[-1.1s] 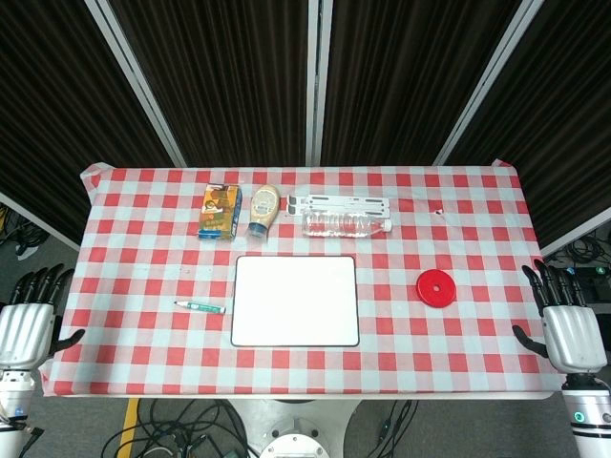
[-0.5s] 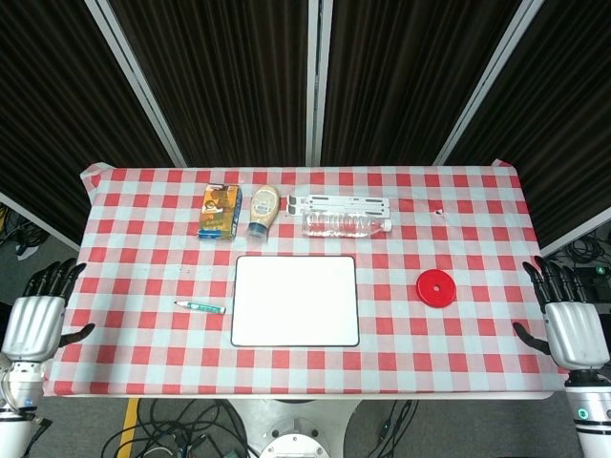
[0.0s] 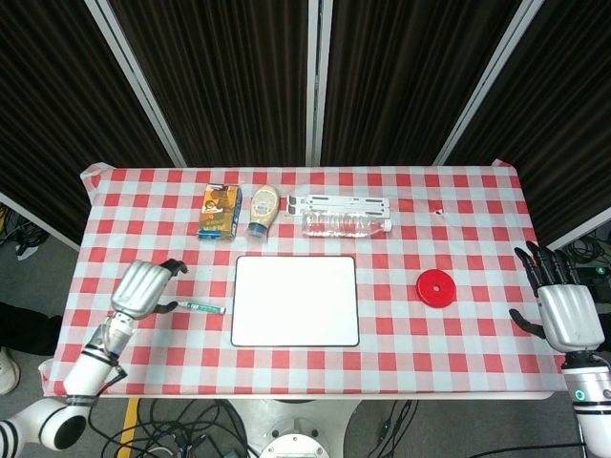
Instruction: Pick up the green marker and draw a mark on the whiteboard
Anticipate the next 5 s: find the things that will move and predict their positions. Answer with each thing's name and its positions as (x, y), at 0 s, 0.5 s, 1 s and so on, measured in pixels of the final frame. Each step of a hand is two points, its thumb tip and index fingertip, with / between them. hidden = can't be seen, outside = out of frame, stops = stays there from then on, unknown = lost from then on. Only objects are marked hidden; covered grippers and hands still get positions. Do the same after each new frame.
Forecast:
green marker: (200, 306) (200, 306) (200, 306) (200, 306) (202, 305) (224, 299) (261, 290) (287, 283) (284, 288) (281, 300) (284, 294)
left hand: (177, 303)/(186, 271) (198, 310)/(211, 282) (207, 312)/(218, 289) (208, 312)/(219, 290) (210, 310)/(219, 292) (231, 304)/(238, 288) (266, 295)/(269, 281) (294, 287)/(297, 275) (290, 291)/(292, 279) (286, 304)/(288, 290) (290, 297)/(292, 284)
right hand: (511, 311)/(516, 249) (515, 313)/(520, 251) (517, 316)/(524, 254) (519, 318)/(526, 256) (519, 318)/(528, 257) (521, 320)/(529, 257) (523, 322)/(532, 259) (521, 323)/(529, 260) (521, 325)/(529, 262) (520, 326)/(528, 264) (524, 326)/(534, 264)

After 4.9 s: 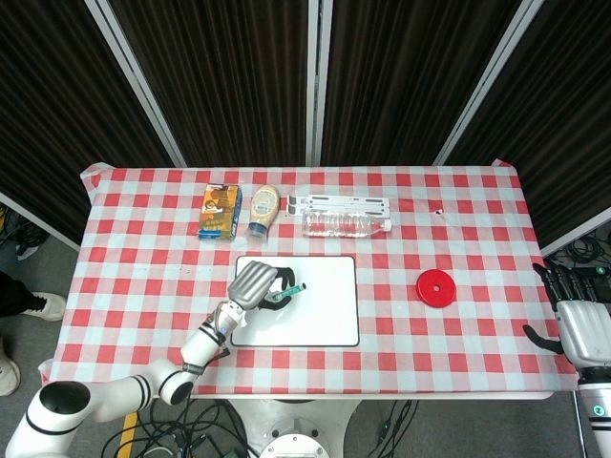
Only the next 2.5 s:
green marker: (284, 294) (284, 292) (302, 296) (278, 282) (216, 278) (203, 276)
left hand: (290, 298)/(292, 284) (288, 296)/(289, 282) (307, 301)/(309, 287) (284, 287)/(286, 273) (220, 284)/(229, 263) (194, 277)/(204, 242)

